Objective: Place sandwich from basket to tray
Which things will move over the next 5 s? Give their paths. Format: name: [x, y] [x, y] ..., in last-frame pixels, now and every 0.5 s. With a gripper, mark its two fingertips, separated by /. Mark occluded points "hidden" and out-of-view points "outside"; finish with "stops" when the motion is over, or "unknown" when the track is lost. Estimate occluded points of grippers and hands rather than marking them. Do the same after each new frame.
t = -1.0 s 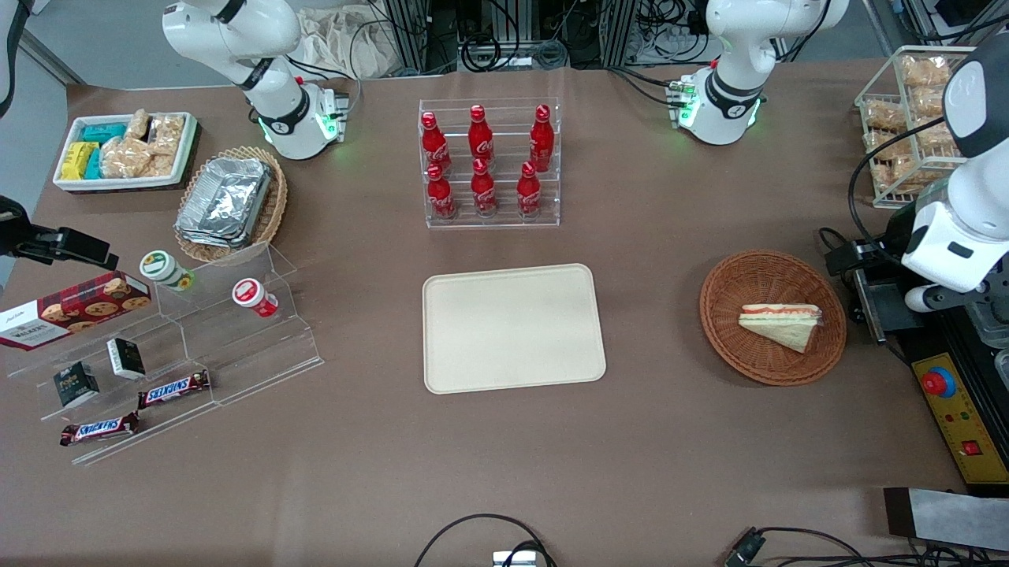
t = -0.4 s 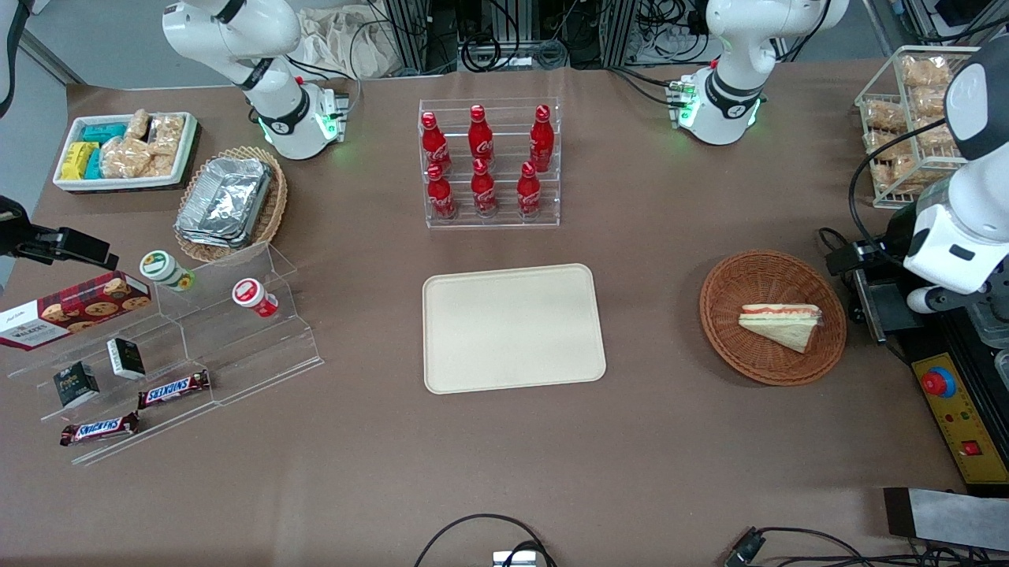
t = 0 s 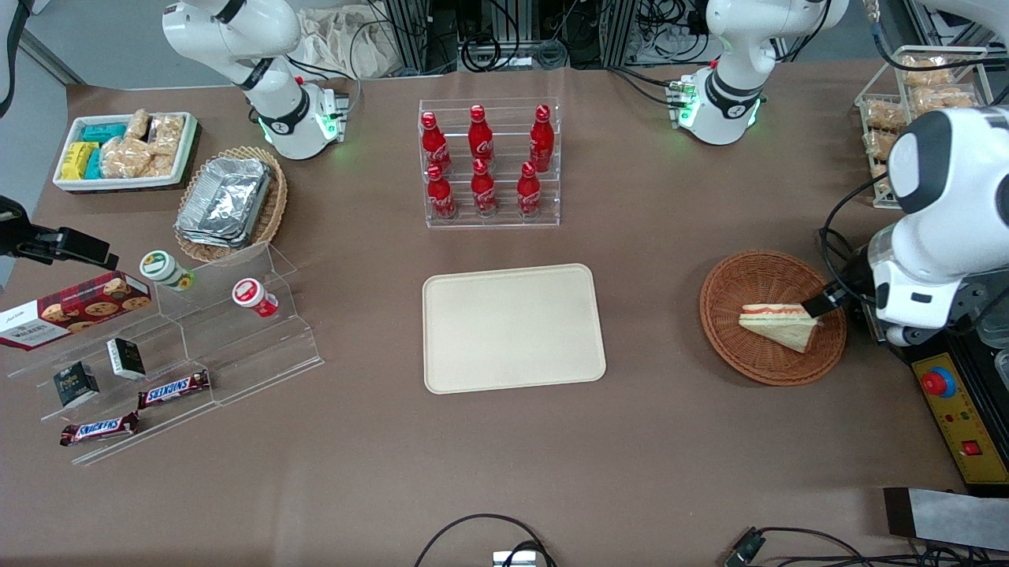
wrapped triangular sandwich: [784, 323] [784, 323] [782, 322] [781, 322] [783, 320] [789, 322] [781, 311] [740, 288] [653, 271] hidden hidden
gripper: [809, 306]/[851, 277] [799, 317]/[834, 287] [802, 320]/[833, 291] [790, 325]/[820, 298] [786, 324]/[806, 305] [797, 329]/[808, 319] [812, 314]/[820, 309] [778, 296]/[789, 293] [634, 288]/[645, 287] [559, 308]/[569, 309] [565, 326]/[575, 327]

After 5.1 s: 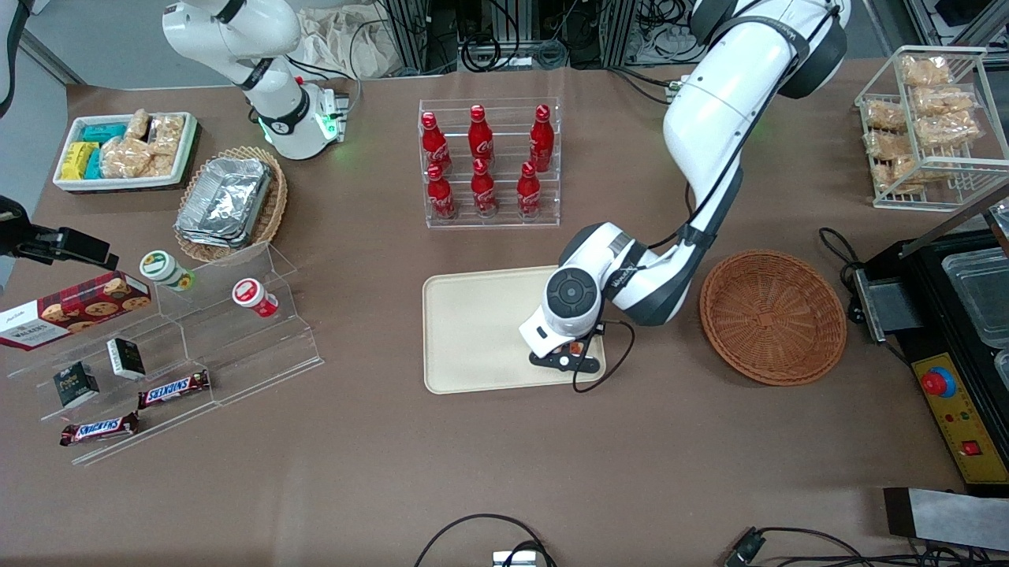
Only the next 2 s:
gripper: [566, 330]/[575, 331] [570, 338]/[595, 341] [582, 311]/[629, 316] [642, 272]/[693, 272] [734, 250]/[789, 251]

